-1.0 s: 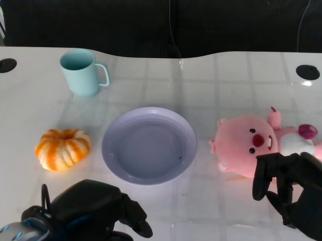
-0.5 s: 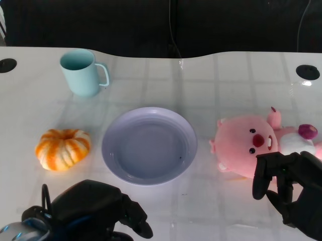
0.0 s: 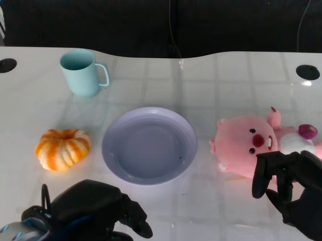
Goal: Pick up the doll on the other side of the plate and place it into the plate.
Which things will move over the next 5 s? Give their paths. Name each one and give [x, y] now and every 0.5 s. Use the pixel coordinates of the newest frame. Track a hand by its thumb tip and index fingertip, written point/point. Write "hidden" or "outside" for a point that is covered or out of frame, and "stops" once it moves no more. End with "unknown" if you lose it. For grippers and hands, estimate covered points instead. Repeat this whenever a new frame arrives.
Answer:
pink plush doll: [266, 147] [266, 147] [266, 147] [266, 147] [264, 143] [262, 134] [257, 131] [249, 131] [236, 114] [204, 96] [155, 108]
left robot hand: [131, 240]/[149, 235] [131, 239]/[149, 235] [131, 238]/[149, 234] [133, 238]/[151, 234] [134, 240]/[153, 237] [134, 240]/[154, 239] [135, 240]/[155, 240] [135, 240]/[155, 240] [134, 240]/[154, 240] [137, 240]/[157, 240] [143, 240]/[165, 240]
right robot hand: [267, 191]/[257, 195] [268, 174]/[253, 153] [280, 172]/[274, 123] [286, 169]/[285, 116] [283, 159]/[282, 124] [277, 147]/[279, 121] [269, 141]/[273, 118] [264, 144]/[266, 120] [257, 136]/[257, 107] [228, 124]/[228, 87] [185, 128]/[179, 94]

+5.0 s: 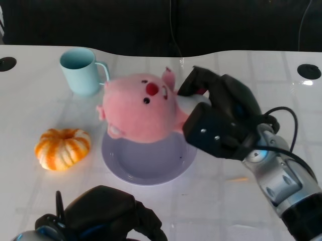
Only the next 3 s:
pink plush doll: [155, 108] [139, 136] [140, 135] [140, 134] stops
left robot hand: [143, 240]/[165, 240] [144, 240]/[167, 240] [142, 240]/[164, 240] [140, 240]/[162, 240] [138, 240]/[160, 240] [135, 240]/[156, 240] [132, 240]/[152, 240]
right robot hand: [185, 128]/[179, 94] [172, 138]/[158, 105] [202, 154]/[187, 128] [233, 171]/[216, 151] [258, 186]/[240, 172] [263, 192]/[249, 187] [267, 198]/[258, 202]

